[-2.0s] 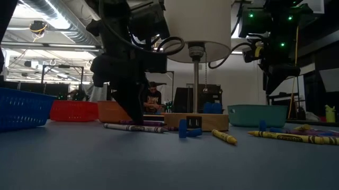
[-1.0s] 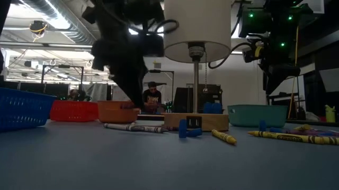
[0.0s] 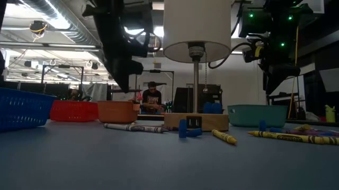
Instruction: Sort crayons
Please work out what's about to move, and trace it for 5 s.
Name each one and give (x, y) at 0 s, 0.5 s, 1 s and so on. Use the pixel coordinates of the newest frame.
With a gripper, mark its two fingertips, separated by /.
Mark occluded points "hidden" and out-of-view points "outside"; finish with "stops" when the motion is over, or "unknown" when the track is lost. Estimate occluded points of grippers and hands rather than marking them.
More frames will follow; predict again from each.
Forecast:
robot's right gripper: (267, 94)/(265, 90) (267, 94)/(265, 90) (272, 97)/(269, 95) (299, 108)/(294, 107) (303, 111)/(297, 110) (308, 111)/(300, 111) (315, 118)/(304, 118) (316, 125)/(304, 125) (317, 128)/(305, 128) (319, 129)/(306, 129) (328, 136)/(315, 135)

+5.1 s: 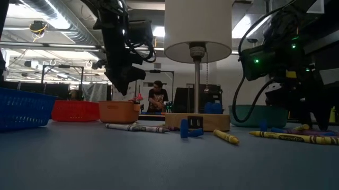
gray crayon: (313, 130) (311, 130) (310, 130) (309, 129) (309, 120) (313, 105) (273, 86) hidden hidden hidden hidden
yellow crayon: (300, 128) (293, 129) (281, 128) (276, 127) stops
robot's left gripper: (121, 92)/(125, 94) (121, 92)/(125, 94) (121, 92)/(125, 94) (121, 92)/(125, 94) (121, 92)/(125, 94) (121, 92)/(125, 94) (122, 92)/(125, 94) (122, 92)/(125, 94) (122, 92)/(125, 94) (124, 98)/(128, 99) (125, 98)/(129, 98)
robot's right gripper: (328, 136)/(315, 135) (329, 136)/(315, 135) (325, 136)/(319, 135) (323, 135)/(321, 135) (314, 119)/(312, 119) (308, 104)/(306, 104) (281, 86)/(280, 86) (261, 85)/(260, 84) stops

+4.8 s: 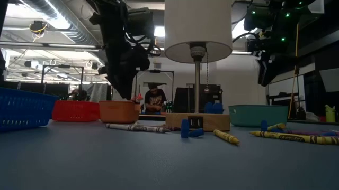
tan crayon: (133, 125) (133, 125) (133, 125) (133, 125) (133, 125) (133, 125) (133, 125) (133, 122) (125, 106) (99, 82) (90, 80)
robot's left gripper: (125, 98)/(129, 98) (123, 97)/(130, 96) (136, 96)/(143, 94) (139, 116)/(147, 114) (136, 119)/(144, 118) (132, 127)/(140, 127) (132, 130)/(137, 130) (134, 129)/(134, 129) (130, 105)/(130, 105) (100, 83)/(100, 83) (91, 80)/(91, 80)

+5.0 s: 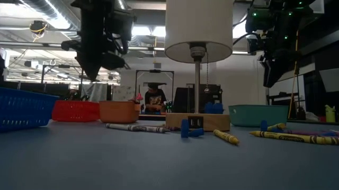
robot's left gripper: (91, 80)/(91, 80) (89, 81)/(89, 81) (85, 80)/(89, 83) (85, 80)/(89, 83) (86, 80)/(90, 83) (86, 80)/(90, 83) (86, 80)/(90, 83) (87, 80)/(91, 83) (87, 81)/(91, 83) (89, 81)/(93, 83) (95, 78)/(99, 80)
robot's right gripper: (268, 87)/(265, 86) (269, 87)/(266, 86) (276, 87)/(275, 89) (288, 82)/(288, 84) (295, 71)/(295, 74) (326, 84)/(323, 87) (324, 85)/(316, 92) (305, 108)/(299, 110) (311, 139)/(302, 135) (309, 139)/(306, 138) (308, 133)/(307, 132)

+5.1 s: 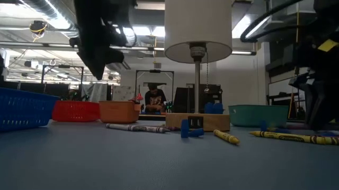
purple crayon: (306, 127) (295, 108) (254, 65) (231, 9) hidden hidden hidden hidden hidden hidden hidden
robot's left gripper: (96, 77)/(99, 79) (101, 71)/(103, 73) (130, 52)/(132, 48) (163, 9)/(164, 2) outside outside outside outside outside outside outside
robot's right gripper: (308, 130)/(307, 130) (297, 111)/(296, 111) (260, 70)/(259, 69) (225, 8)/(224, 8) outside outside outside outside outside outside outside

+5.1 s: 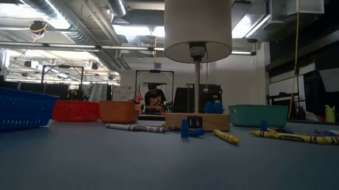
robot's left gripper: outside outside outside outside (136, 63)/(136, 63) (130, 75)/(130, 75) (128, 78)/(129, 79) stops
robot's right gripper: outside outside outside (227, 15)/(218, 19) (277, 79)/(263, 78) (285, 84)/(270, 83) (316, 101)/(297, 98) (318, 102)/(298, 98) (322, 107)/(301, 102) (330, 132)/(306, 125) (329, 137)/(306, 130)

